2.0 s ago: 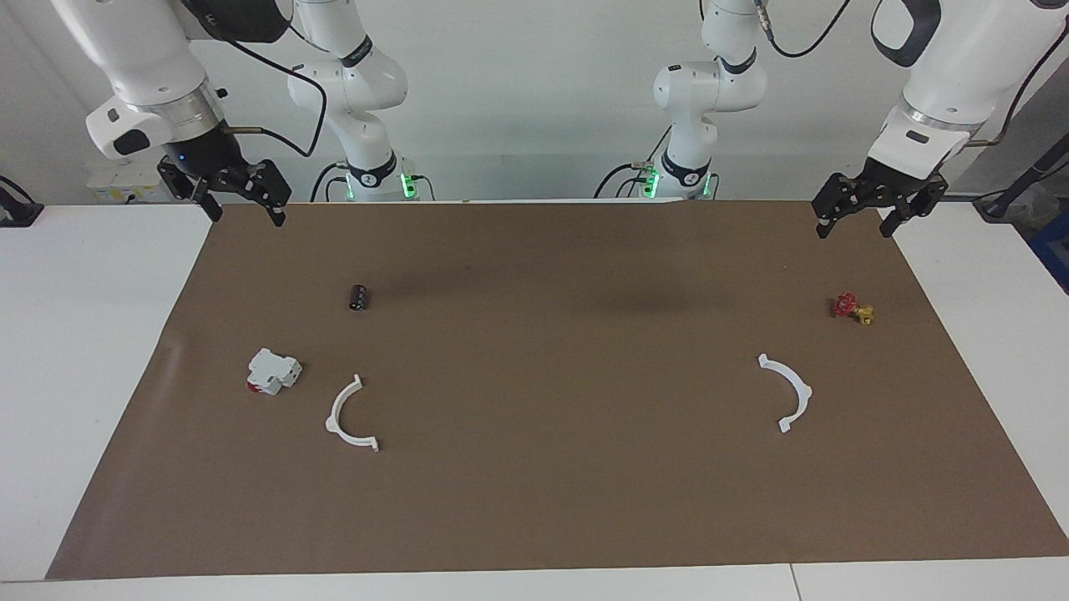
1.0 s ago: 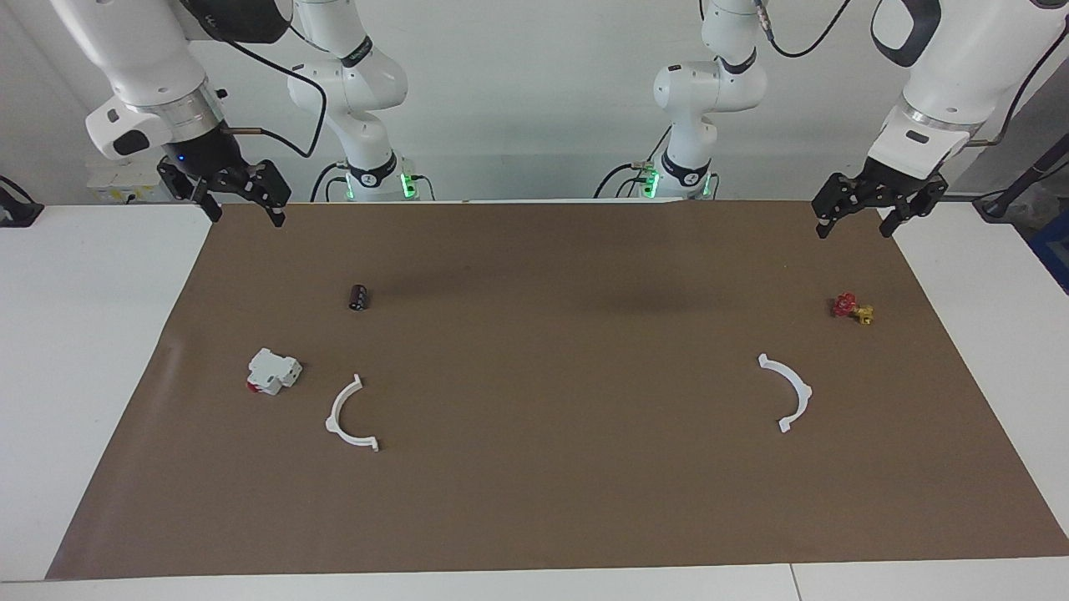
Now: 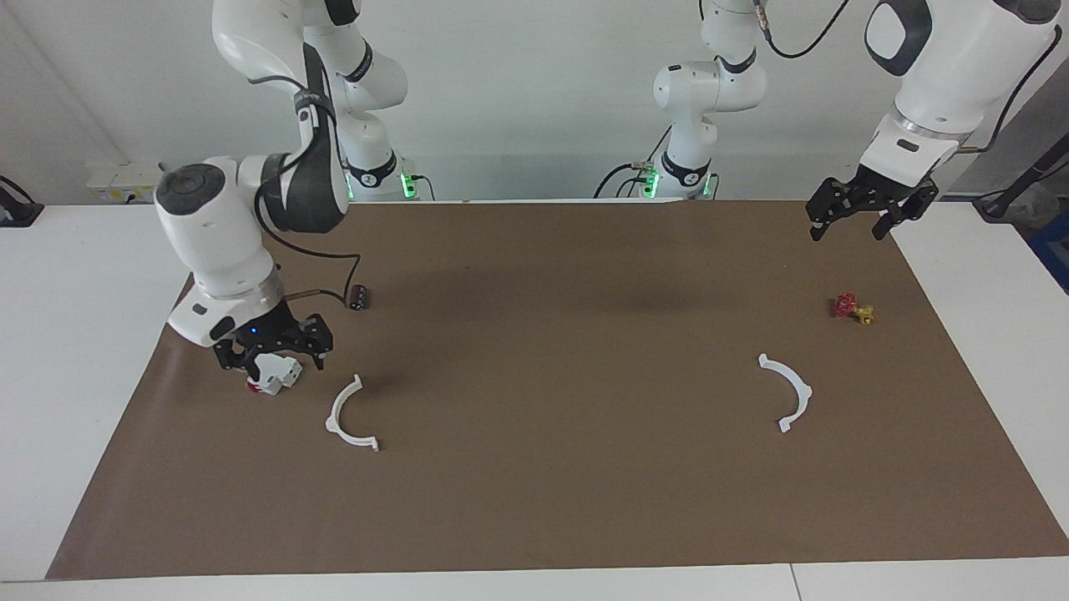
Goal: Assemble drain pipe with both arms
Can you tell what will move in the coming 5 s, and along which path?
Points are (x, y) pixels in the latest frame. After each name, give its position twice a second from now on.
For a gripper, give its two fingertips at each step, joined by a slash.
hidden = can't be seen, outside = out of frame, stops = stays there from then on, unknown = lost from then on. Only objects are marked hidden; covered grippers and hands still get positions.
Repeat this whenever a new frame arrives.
white half-ring pipe clamp: (349, 414) (349, 414) (349, 414) (353, 412) (383, 396) (452, 366) (492, 355) (515, 351) (525, 346) stops
white half-ring pipe clamp: (788, 391) (788, 391) (788, 391) (788, 391) (788, 391) (788, 391) (788, 391) (788, 391) (785, 392) (784, 385) (768, 363)
robot's left gripper: (819, 234)/(878, 233) (826, 258)/(882, 256) (827, 301)/(881, 299) (812, 350)/(861, 347) (795, 382)/(838, 379) (787, 391)/(819, 389) (789, 392)/(817, 389) (792, 392)/(814, 390) (795, 392)/(811, 391) (797, 388)/(807, 388) (770, 358)/(780, 357)
robot's right gripper: (255, 369)/(315, 360) (305, 434)/(354, 414) (312, 434)/(345, 419) (327, 429)/(340, 424) (358, 410)/(369, 406) (432, 370)/(443, 369) (482, 357)/(493, 356) (494, 357)/(504, 356) (506, 351)/(516, 350) stops

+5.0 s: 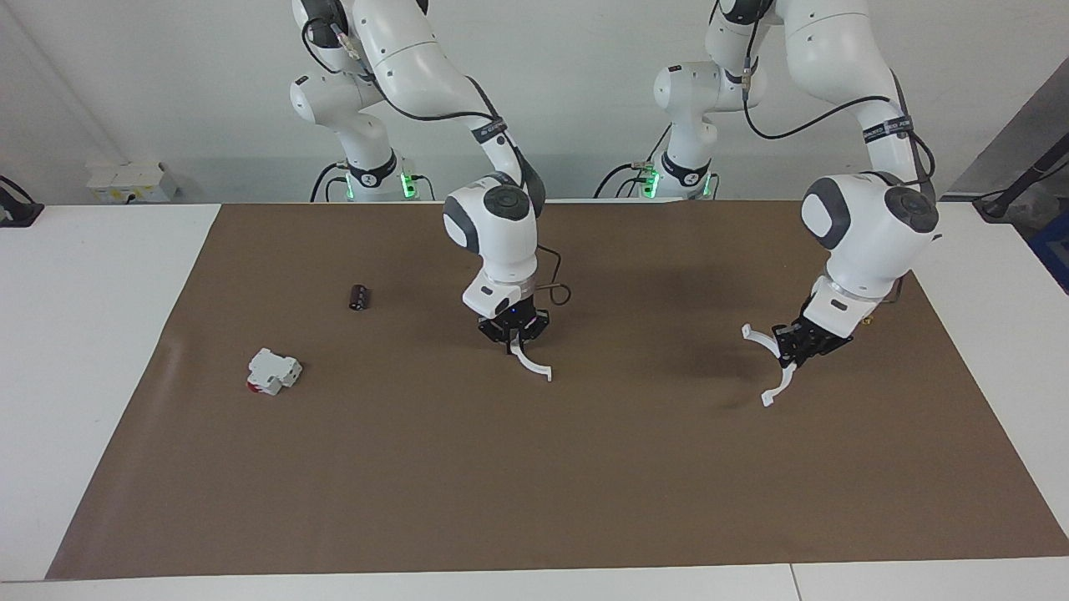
white half-ring pipe clamp: (772, 364) (725, 357) (668, 349) (616, 341) (585, 344) (577, 344) (571, 348) stops
robot's left gripper: (774, 358)/(784, 358) (716, 354)/(726, 353) (667, 345)/(677, 343) (627, 338)/(637, 337) (594, 343)/(604, 341) (584, 344)/(594, 342) (579, 349)/(588, 348) stops
robot's right gripper: (510, 351)/(519, 351) (509, 352)/(519, 351) (504, 352)/(523, 351) (475, 353)/(523, 352) (350, 329)/(405, 334) (246, 253)/(302, 263) (226, 222)/(284, 232) stops

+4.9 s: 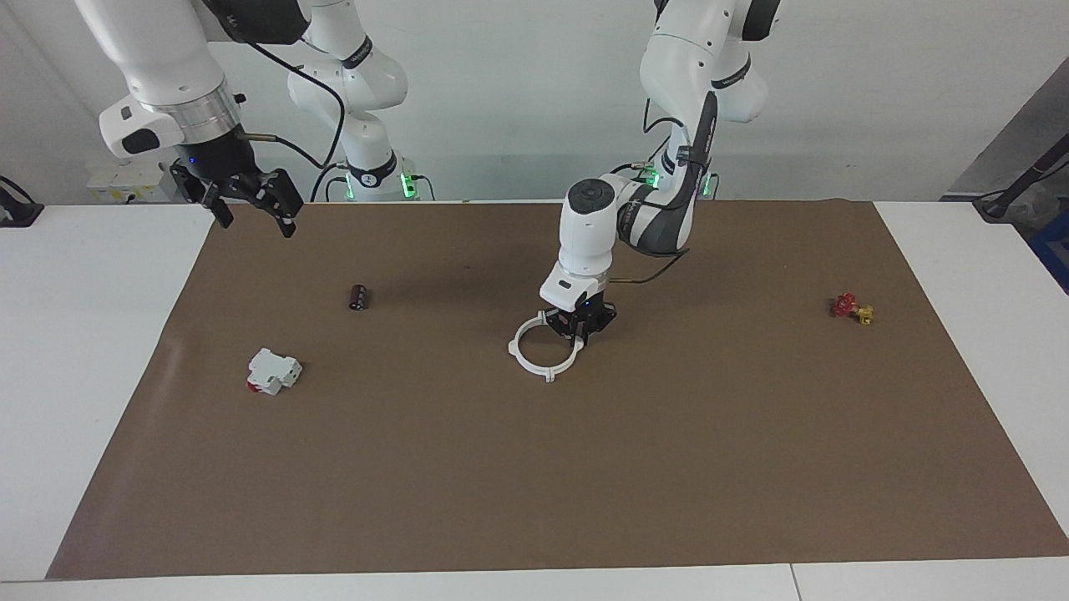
robot's left gripper: (572, 345)/(582, 344) (572, 345)/(582, 344) (572, 345)/(582, 344) (572, 345)/(582, 344) (557, 347)/(592, 343) (564, 348)/(608, 343) (642, 324)/(690, 319) (736, 286)/(788, 288) (793, 227)/(852, 229) (807, 210)/(869, 213) (802, 203)/(862, 207)

